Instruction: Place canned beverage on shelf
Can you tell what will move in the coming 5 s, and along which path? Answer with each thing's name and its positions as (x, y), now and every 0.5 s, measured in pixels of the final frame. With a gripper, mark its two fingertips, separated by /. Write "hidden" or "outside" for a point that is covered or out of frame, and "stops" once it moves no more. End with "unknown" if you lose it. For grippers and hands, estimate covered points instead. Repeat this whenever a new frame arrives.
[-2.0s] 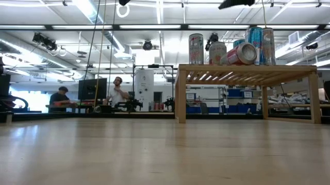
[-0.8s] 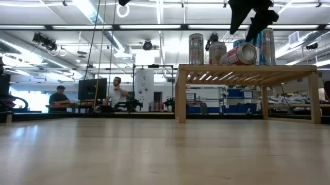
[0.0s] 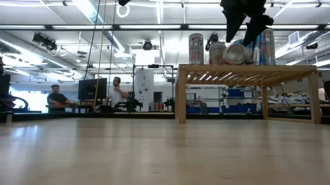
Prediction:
red and silver can: (236, 55) (233, 55) (233, 55) (233, 55) (233, 55) (232, 55) (232, 55) (232, 54) (231, 54) (229, 53) (227, 53)
robot's left gripper: outside outside outside outside (150, 0)/outside (146, 4)/outside stops
robot's right gripper: (229, 42)/(244, 47) (225, 38)/(242, 45) (221, 36)/(243, 44) (220, 39)/(245, 47) (220, 44)/(245, 51) (221, 48)/(246, 54) (219, 54)/(242, 59) (219, 53)/(243, 58) (224, 51)/(247, 56) (223, 54)/(246, 58) (219, 48)/(241, 54)

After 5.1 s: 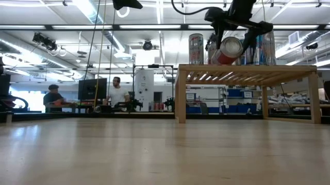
red and silver can: (227, 52) (227, 54) (226, 54) (224, 54) (224, 55) (224, 55) (222, 51) (219, 46) (213, 45) (205, 51) (198, 57)
robot's right gripper: (219, 48)/(241, 54) (219, 49)/(241, 54) (216, 50)/(237, 56) (213, 50)/(234, 56) (215, 52)/(236, 58) (217, 52)/(235, 57) (218, 51)/(233, 55) (216, 46)/(230, 50) (214, 34)/(228, 36) (214, 15)/(227, 20) (212, 8)/(226, 12)

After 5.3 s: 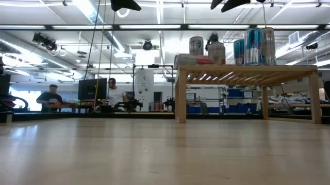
robot's left gripper: (143, 7)/outside (143, 7)/outside outside outside outside outside outside (167, 29)/(174, 21) (177, 39)/(184, 35) (175, 49)/(181, 44) (172, 56)/(177, 51)
robot's right gripper: (214, 9)/(223, 12) (203, 2)/(212, 5) outside outside outside outside outside outside outside stops

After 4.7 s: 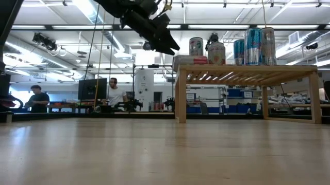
red and silver can: (190, 62) (190, 62) (191, 62) (192, 61) (194, 60) (196, 60) stops
robot's left gripper: (174, 53)/(180, 48) (173, 56)/(177, 50) (175, 65)/(179, 60) (177, 67)/(181, 61) (177, 66)/(180, 61) (177, 66)/(180, 62) (176, 67)/(178, 64) (172, 58)/(174, 54) (166, 47)/(167, 43) (160, 25)/(161, 20) (155, 8)/(155, 1)
robot's right gripper: outside outside outside outside outside outside outside outside outside/(209, 3) (194, 15)/(204, 20) (189, 34)/(200, 37)

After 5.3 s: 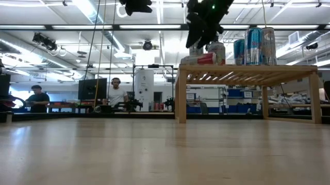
red and silver can: (198, 60) (198, 60) (197, 60) (197, 60) (199, 60) (200, 60) (201, 57) (202, 56) stops
robot's right gripper: (188, 45)/(199, 47) (190, 55)/(201, 53) (194, 58)/(205, 57) (191, 56)/(203, 56) (197, 60)/(209, 59) (201, 60)/(210, 60) (205, 58)/(214, 59) (203, 47)/(212, 51) (201, 52)/(211, 55) (196, 55)/(206, 59) (199, 56)/(207, 59)

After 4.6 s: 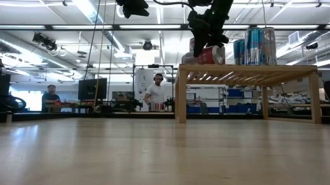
robot's right gripper: (196, 55)/(206, 59) (199, 56)/(207, 59) (200, 53)/(207, 55) (199, 48)/(203, 50) (199, 48)/(203, 50) (199, 49)/(204, 51) (198, 48)/(206, 52) (192, 48)/(201, 53) (191, 58)/(201, 61) (193, 59)/(203, 62) (196, 60)/(204, 63)

